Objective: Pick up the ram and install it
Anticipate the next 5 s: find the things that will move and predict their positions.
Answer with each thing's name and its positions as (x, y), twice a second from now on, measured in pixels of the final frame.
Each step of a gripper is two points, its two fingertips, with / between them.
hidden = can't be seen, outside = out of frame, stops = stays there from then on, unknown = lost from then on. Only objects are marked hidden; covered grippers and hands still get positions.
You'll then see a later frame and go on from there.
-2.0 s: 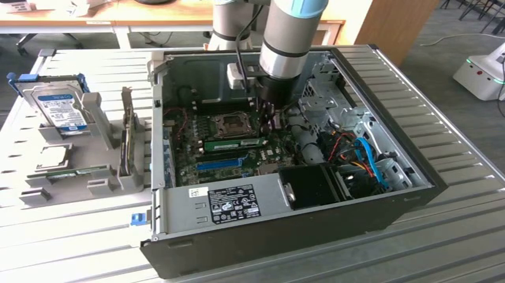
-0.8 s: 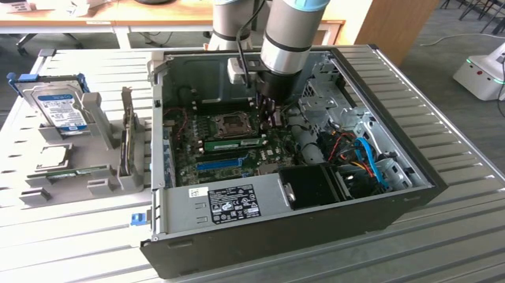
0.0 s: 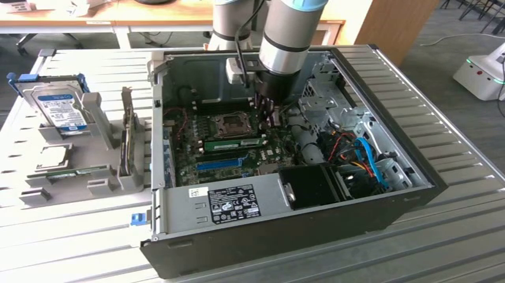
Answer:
black robot gripper: (261, 132)/(264, 134) (258, 132)/(260, 134) (254, 132)/(256, 134) (250, 132)/(253, 134) (246, 133)/(249, 134) (242, 133)/(244, 135) (238, 134)/(240, 135) (234, 134)/(236, 136) (230, 135)/(233, 136) (227, 135)/(229, 137) (224, 136)/(226, 137)

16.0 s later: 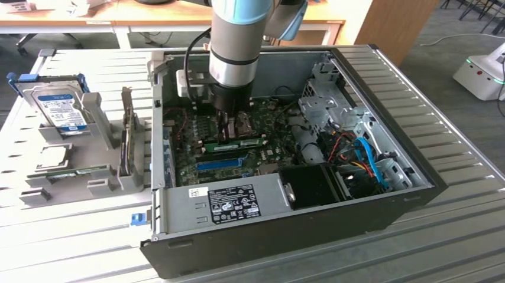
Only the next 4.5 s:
black robot gripper: (220, 144)/(223, 145) (220, 142)/(223, 144) (220, 141)/(223, 142) (220, 139)/(223, 140) (220, 137)/(222, 138) (220, 133)/(222, 135) (219, 130)/(222, 131) (219, 125)/(221, 127) (218, 121)/(221, 122) (218, 117)/(220, 119)

